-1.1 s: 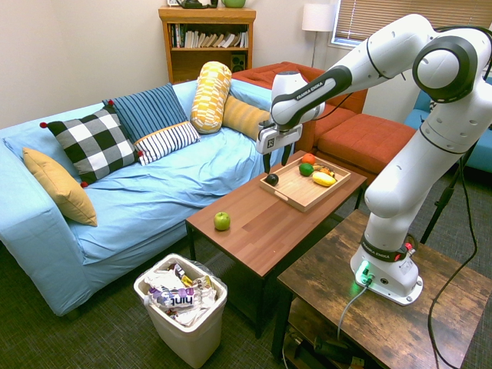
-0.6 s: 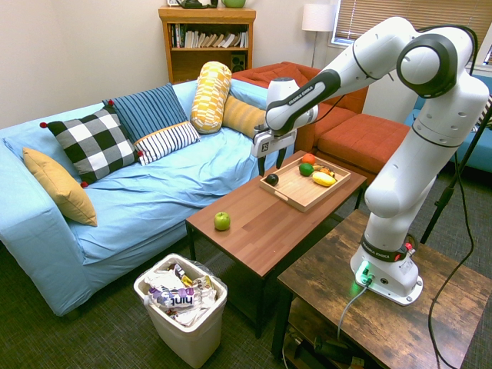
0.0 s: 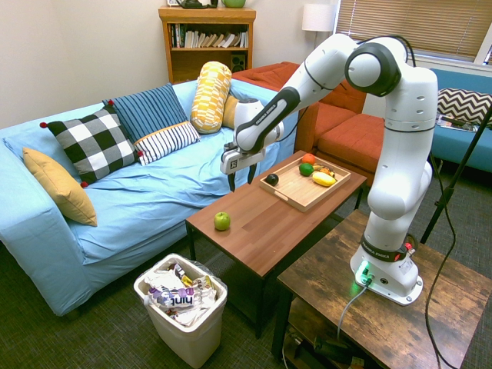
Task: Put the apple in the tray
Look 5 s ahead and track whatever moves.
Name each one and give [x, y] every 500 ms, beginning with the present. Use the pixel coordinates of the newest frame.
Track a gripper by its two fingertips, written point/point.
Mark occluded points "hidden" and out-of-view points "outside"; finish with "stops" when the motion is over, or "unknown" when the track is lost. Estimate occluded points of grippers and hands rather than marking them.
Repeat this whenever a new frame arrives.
green apple: [222, 221] [222, 221] [222, 221] [222, 221] [224, 210] [236, 189] [278, 168] [302, 177] [303, 184] stops
robot gripper: [233, 191]/[249, 184] [223, 210]/[239, 201] [218, 221]/[234, 212] [215, 226]/[231, 218] [217, 215]/[232, 207] [230, 193]/[244, 187] [271, 170]/[286, 167] [295, 179]/[309, 177] [296, 185]/[310, 184] [295, 185]/[310, 184] [292, 182]/[309, 181]

